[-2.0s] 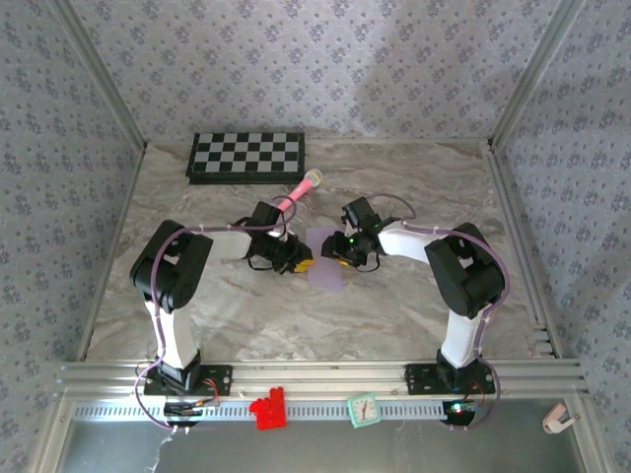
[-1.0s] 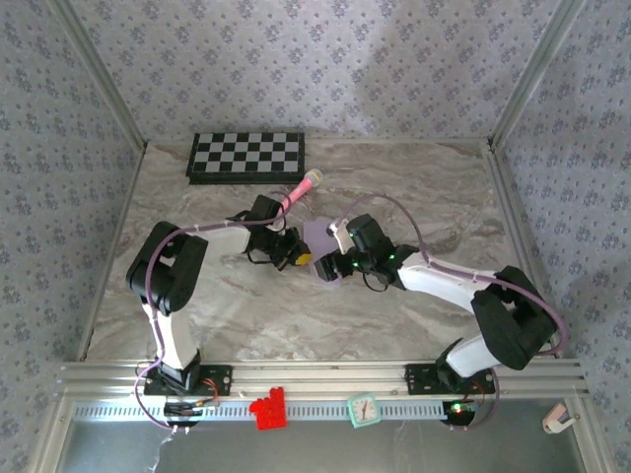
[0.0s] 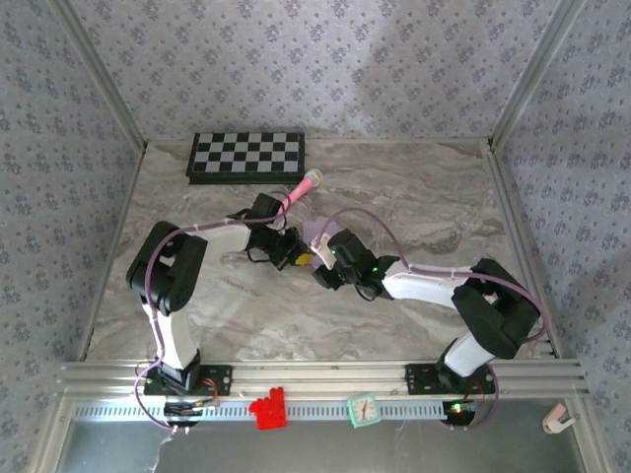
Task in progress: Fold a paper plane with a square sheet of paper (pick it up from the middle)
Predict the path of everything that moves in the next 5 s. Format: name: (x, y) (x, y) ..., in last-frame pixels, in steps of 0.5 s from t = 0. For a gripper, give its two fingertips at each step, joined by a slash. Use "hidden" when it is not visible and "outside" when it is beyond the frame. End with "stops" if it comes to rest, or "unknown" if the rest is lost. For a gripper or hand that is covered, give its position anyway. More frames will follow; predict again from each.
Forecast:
purple sheet of paper: (322, 253) (322, 253) (318, 257) (314, 261) stops
robot's left gripper: (310, 259)/(310, 258) (310, 259)/(310, 259) (295, 259)/(300, 252) (298, 245)/(305, 238) (303, 252)/(308, 247) stops
robot's right gripper: (317, 271)/(327, 261) (318, 269)/(324, 263) (316, 272)/(316, 272) (309, 281)/(309, 281) (309, 283)/(309, 283) (316, 277)/(317, 277) (321, 276)/(321, 276) stops

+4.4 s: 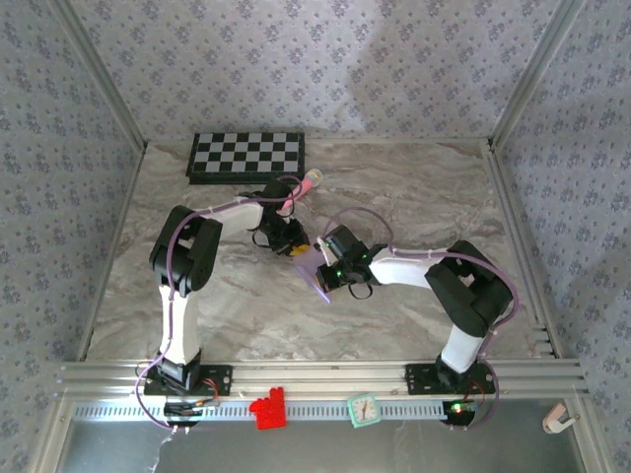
robot's left gripper: (303, 253)/(307, 250) (303, 252)/(307, 250) (292, 247)/(299, 241) (301, 264)/(306, 258) (304, 270)/(306, 267) (303, 274)/(305, 271) stops
robot's right gripper: (321, 279)/(321, 279) (321, 279)/(321, 279) (320, 278)/(320, 278) (317, 278)/(318, 278) (316, 277)/(317, 277) (315, 278)/(317, 277) (315, 278)/(317, 277) (315, 277)/(318, 276) (316, 265)/(325, 263) (310, 283)/(313, 282) (311, 287)/(314, 287)

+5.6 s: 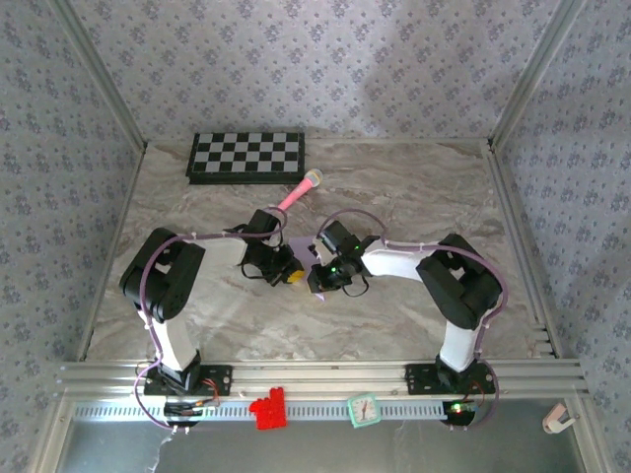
robot's right gripper: (311, 289)/(314, 288) (313, 289)/(316, 288) (313, 289)/(315, 288) (313, 288)/(315, 288) (308, 282)/(311, 282) (311, 290)/(314, 290) (315, 292)/(317, 291) (316, 292)/(318, 292) (322, 296)/(323, 296) (324, 291)/(326, 291) (318, 289)/(319, 289)

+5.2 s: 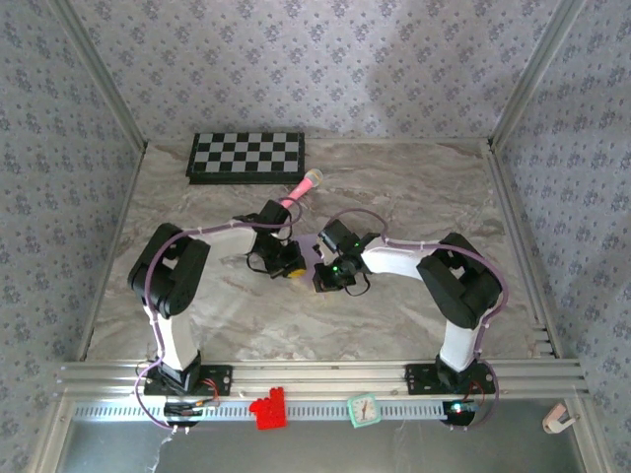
robot's left gripper: (302, 273)/(304, 272) (303, 275)/(308, 273) (299, 273)/(303, 272) (276, 259)/(281, 258) (297, 262)/(300, 261) (297, 267)/(297, 267) stops
robot's right gripper: (318, 289)/(319, 289) (318, 289)/(319, 289) (317, 288)/(318, 288) (316, 285)/(317, 285) (319, 284)/(320, 284) (320, 281)/(322, 281) (309, 274)/(309, 274) (306, 276)/(306, 276) (304, 274)/(304, 274) (306, 279)/(307, 279) (326, 297)/(326, 297)

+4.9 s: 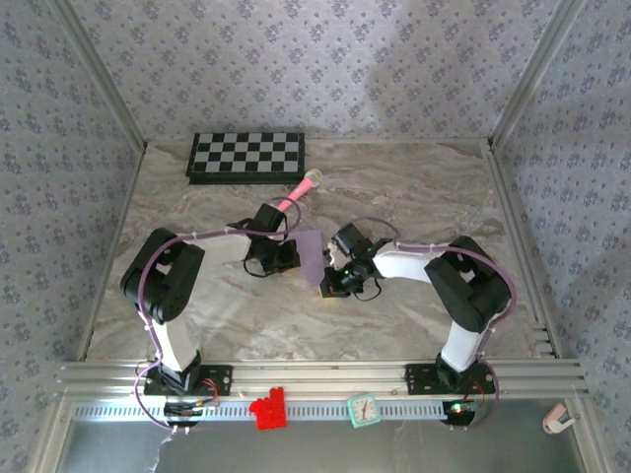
robot's left gripper: (297, 266)/(297, 266) (291, 246)/(301, 240) (282, 261)/(292, 251) (287, 265)/(295, 256) (291, 263)/(298, 255) (296, 258)/(302, 252) (298, 257)/(298, 257) (301, 249)/(301, 249) (299, 253)/(299, 253) stops
robot's right gripper: (323, 296)/(324, 296) (318, 272)/(322, 271) (314, 269)/(320, 269) (316, 269)/(321, 269) (316, 268)/(321, 269) (317, 268)/(321, 268) (317, 266)/(323, 266) (321, 255)/(334, 252) (315, 272)/(326, 268) stops

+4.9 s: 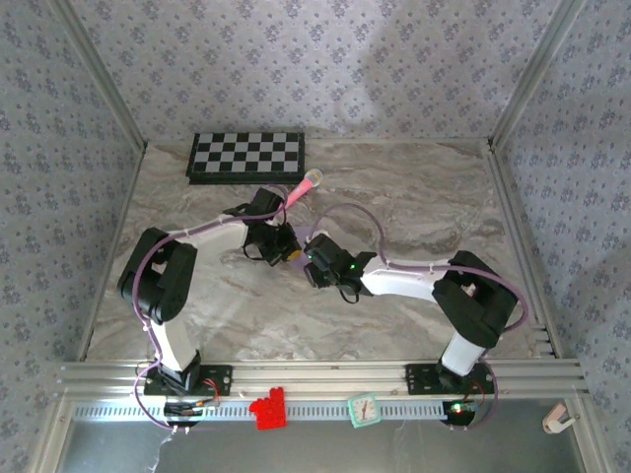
robot's left gripper: (298, 254)/(298, 254) (298, 254)/(299, 254) (299, 254)/(299, 254) (298, 256)/(299, 255) (278, 244)/(286, 235) (279, 258)/(284, 252) (293, 262)/(297, 257) (294, 262)/(296, 260) stops
robot's right gripper: (313, 270)/(326, 263) (313, 276)/(324, 270) (316, 273)/(323, 269) (318, 273)/(322, 270) (316, 273)/(319, 271) (315, 272)/(318, 271) (316, 273)/(319, 272) (315, 273)/(319, 272) (309, 274)/(319, 268) (305, 271)/(314, 264) (307, 270)/(312, 266)

